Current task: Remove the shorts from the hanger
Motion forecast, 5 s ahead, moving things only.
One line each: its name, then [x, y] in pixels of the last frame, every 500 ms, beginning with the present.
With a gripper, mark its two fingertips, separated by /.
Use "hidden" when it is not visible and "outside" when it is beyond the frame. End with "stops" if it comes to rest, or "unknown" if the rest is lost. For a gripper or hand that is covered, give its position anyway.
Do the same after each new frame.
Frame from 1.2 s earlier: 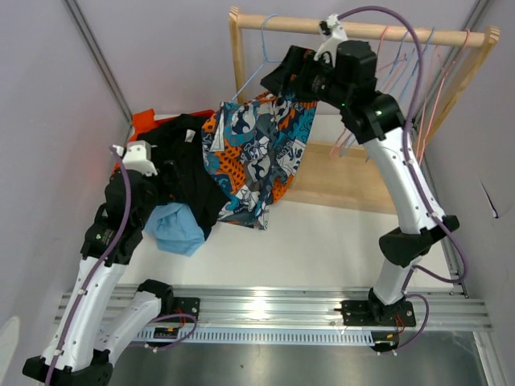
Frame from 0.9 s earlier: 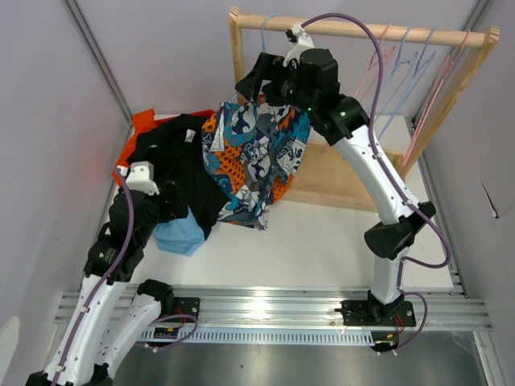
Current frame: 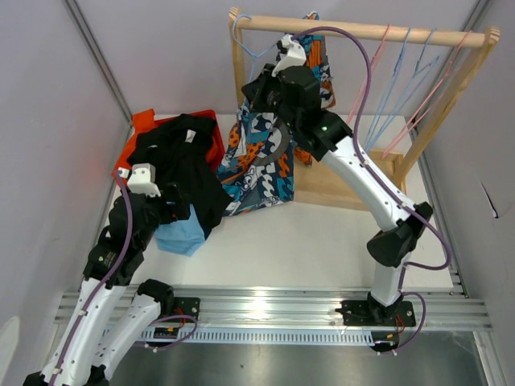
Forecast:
patterned blue and orange shorts: [270, 137] [288, 149] [308, 149] [305, 165] [302, 165] [297, 169] [279, 186] [268, 200] [197, 207] [186, 176] [178, 156]
light blue wire hanger: [270, 60] [301, 80] [317, 88] [307, 92] [306, 89] [310, 98] [325, 115] [356, 105] [337, 86] [339, 99] [338, 101]
robot's left gripper: [159, 198]/[189, 196] [190, 169]/[218, 178] [270, 182]/[283, 211] [303, 185]/[319, 216] [320, 193]/[320, 193] [306, 272]/[306, 272] [295, 246]/[295, 246] [256, 159]/[256, 159] [160, 159]/[160, 159] [132, 104]/[132, 104] [128, 80]/[136, 77]
robot's right gripper: [246, 88]/[246, 88] [297, 82]/[297, 82] [322, 86]/[322, 86] [310, 99]/[310, 99] [308, 96]/[308, 96] [315, 95]/[315, 95] [333, 104]/[333, 104] [373, 96]/[373, 96] [346, 70]/[346, 70] [342, 95]/[342, 95] [344, 107]/[365, 120]

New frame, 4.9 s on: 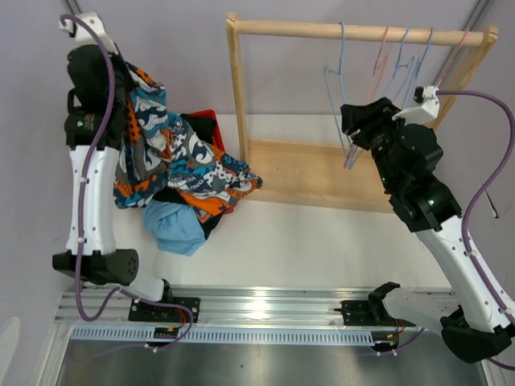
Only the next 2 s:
patterned blue and orange shorts: [175, 154] [187, 163] [192, 164] stops
robot's left gripper: [122, 67]/[122, 67] [139, 113]/[170, 105] [150, 173]/[181, 170] [151, 202]/[180, 199] [154, 203]/[183, 200]
robot's right gripper: [345, 105]/[359, 114] [368, 114]/[394, 128] [377, 179]/[403, 188] [395, 207]/[421, 216] [390, 208]/[417, 216]

